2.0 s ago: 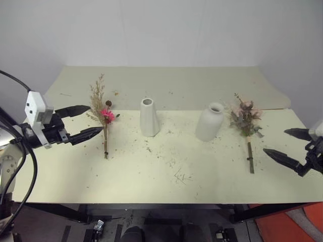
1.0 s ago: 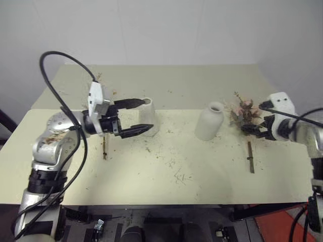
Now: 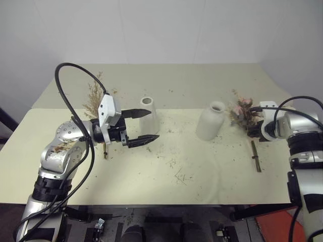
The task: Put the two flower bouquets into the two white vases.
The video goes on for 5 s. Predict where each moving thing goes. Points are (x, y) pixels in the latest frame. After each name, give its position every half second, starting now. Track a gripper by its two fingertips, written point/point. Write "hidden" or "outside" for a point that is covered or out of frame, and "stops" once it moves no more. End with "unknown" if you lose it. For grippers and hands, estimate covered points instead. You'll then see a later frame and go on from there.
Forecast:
pale pink rose bouquet: (247, 124) (286, 33) (281, 29) (262, 35) (246, 49) (239, 57) (231, 62) (228, 60) (232, 60) stops
left gripper: (152, 112)/(159, 136) (152, 112)/(159, 136) (151, 112)/(158, 135) (151, 114)/(158, 137) (149, 116)/(157, 139) (149, 116)/(156, 139) (149, 115)/(157, 138) (141, 115)/(151, 135) (107, 115)/(126, 123) (104, 120)/(121, 124) (100, 124)/(115, 126)
right gripper: (249, 129)/(247, 133) (277, 54)/(275, 59) (271, 39)/(267, 39) (248, 60)/(244, 62) (233, 75)/(229, 76) (225, 86)/(220, 86) (227, 95)/(207, 100) (222, 106)/(203, 116) (218, 116)/(204, 134) (213, 119)/(200, 138) (207, 121)/(195, 143)

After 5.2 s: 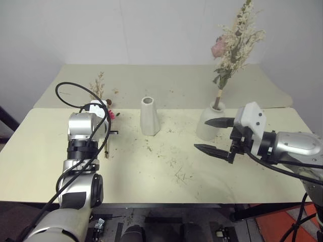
magenta daisy and dried grass bouquet: (103, 113) (95, 58) (103, 21) (126, 27) (126, 25) (132, 34) (138, 43) (144, 53) (146, 64) (146, 76) (145, 76)
left gripper: (99, 126)/(113, 127) (101, 76)/(105, 75) (112, 42)/(116, 42) (133, 51)/(137, 52) (134, 49)/(138, 49) (138, 58)/(143, 58) (143, 67)/(147, 68) (147, 76)/(151, 77) (142, 82)/(150, 88) (122, 93)/(134, 106) (98, 103)/(110, 120)
right gripper: (204, 123)/(194, 145) (210, 122)/(198, 144) (215, 126)/(201, 146) (221, 131)/(204, 150) (224, 132)/(206, 150) (224, 133)/(206, 151) (225, 134)/(206, 152) (225, 135)/(207, 153) (225, 137)/(207, 154) (224, 138)/(206, 154) (239, 137)/(222, 154)

